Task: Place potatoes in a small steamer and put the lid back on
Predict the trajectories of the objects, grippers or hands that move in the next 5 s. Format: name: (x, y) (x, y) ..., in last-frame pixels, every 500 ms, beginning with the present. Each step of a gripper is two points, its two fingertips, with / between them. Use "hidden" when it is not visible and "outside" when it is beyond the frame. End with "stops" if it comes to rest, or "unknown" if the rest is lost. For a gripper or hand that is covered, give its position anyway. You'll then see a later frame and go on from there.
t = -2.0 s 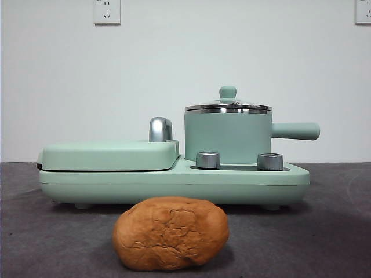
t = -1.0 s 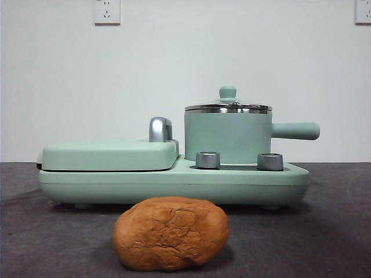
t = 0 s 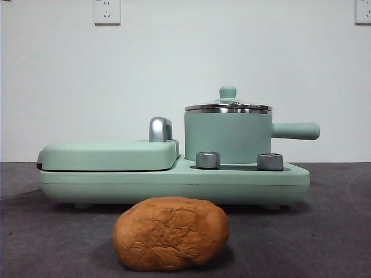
glass lid with green knob: (228, 103) (228, 103) (228, 103) (228, 103) (228, 103) (228, 103) (228, 103) (228, 103) (228, 103) (228, 102) (226, 93)
left gripper: outside (47, 6)/(50, 3) outside (108, 16)/(121, 9) (179, 51)/(192, 45) (215, 59)/(229, 54) (226, 78)/(241, 75) (226, 92)/(241, 89) (228, 96)/(240, 94) (229, 96)/(239, 94) (227, 88)/(237, 85)
right gripper: outside (368, 27)/(370, 30) (363, 26)/(368, 31) (358, 19)/(363, 24) (354, 13)/(358, 19) stops

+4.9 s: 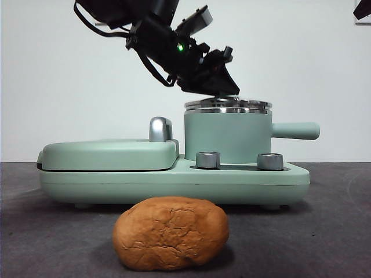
glass lid with green knob: (228, 99) (216, 53) (180, 30) (132, 30) (71, 46) (54, 40) stops
brown potato: (170, 233) (170, 233) (170, 233) (170, 233) (170, 233) (170, 233) (170, 233) (170, 233) (170, 233) (188, 234) (259, 95)
left gripper: (228, 94)/(239, 91) (216, 44)/(227, 39) (179, 16)/(191, 10) (129, 17)/(145, 11) (70, 34)/(88, 24) (53, 27)/(72, 17) stops
right gripper: (354, 13)/(358, 19) (354, 13)/(358, 19) (354, 13)/(358, 19) (354, 13)/(358, 19) (354, 13)/(358, 19) (297, 34)/(307, 49) (238, 98)/(248, 108) (191, 172)/(209, 168) (173, 227)/(194, 215) (196, 241)/(215, 228) (256, 92)/(280, 96)

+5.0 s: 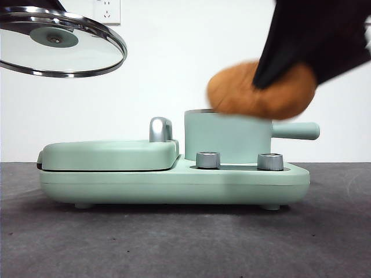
glass lid with green knob: (52, 41) (52, 41) (52, 41) (52, 41) (52, 41) (52, 41) (52, 41) (52, 41) (60, 30) (110, 41) (164, 56)
brown potato: (262, 89) (283, 18) (257, 45) (236, 84) hidden hidden hidden hidden hidden hidden hidden
left gripper: (51, 28)/(70, 19) (51, 28)/(70, 19) (51, 28)/(70, 19) (51, 28)/(70, 19) (51, 28)/(70, 19) (51, 28)/(70, 19) (51, 28)/(70, 19) (51, 28)/(70, 19) (60, 16)/(78, 8) (111, 30)/(127, 23) (164, 46)/(177, 41)
right gripper: (259, 85)/(283, 90) (277, 8)/(299, 18) (251, 41)/(274, 45) (232, 82)/(254, 84) (225, 117)/(243, 117) (222, 131)/(241, 132) (224, 75)/(249, 79) (273, 8)/(300, 17) (317, 11)/(344, 23) (336, 24)/(366, 36) (343, 29)/(370, 43)

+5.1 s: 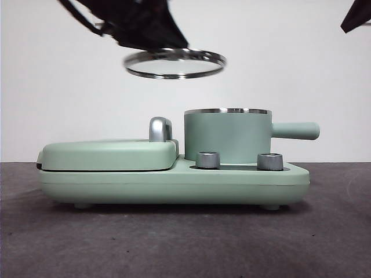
glass lid with green knob: (175, 60) (213, 60) (223, 89) (228, 94) (228, 98) (228, 102) stops
left gripper: (175, 50)/(188, 45) (213, 52)/(224, 48) (224, 83)/(234, 80) (228, 89)/(238, 85) (228, 93)/(239, 89) (229, 96)/(239, 93) (228, 97)/(240, 94) (212, 77)/(238, 70) (189, 47)/(214, 29) (146, 47)/(170, 22) (87, 50)/(114, 20)
right gripper: (344, 30)/(370, 44) (349, 37)/(370, 49) (353, 42)/(370, 54) (355, 45)/(370, 57) (355, 45)/(370, 57) (355, 45)/(370, 57) (355, 45)/(370, 57) (355, 45)/(370, 57) (355, 45)/(370, 57) (356, 46)/(370, 58) (360, 50)/(370, 60)

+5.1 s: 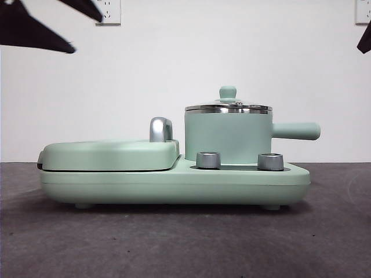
left gripper: (75, 51)/(102, 20) (24, 56)/(53, 26) (20, 48)/(25, 41) (19, 43)/(23, 37) outside outside outside outside outside outside outside
right gripper: (361, 51)/(370, 60) (355, 46)/(370, 53) (362, 45)/(369, 52) (362, 45)/(369, 51) (362, 45)/(369, 51) (360, 42)/(367, 49) (357, 38)/(364, 45) outside outside outside outside

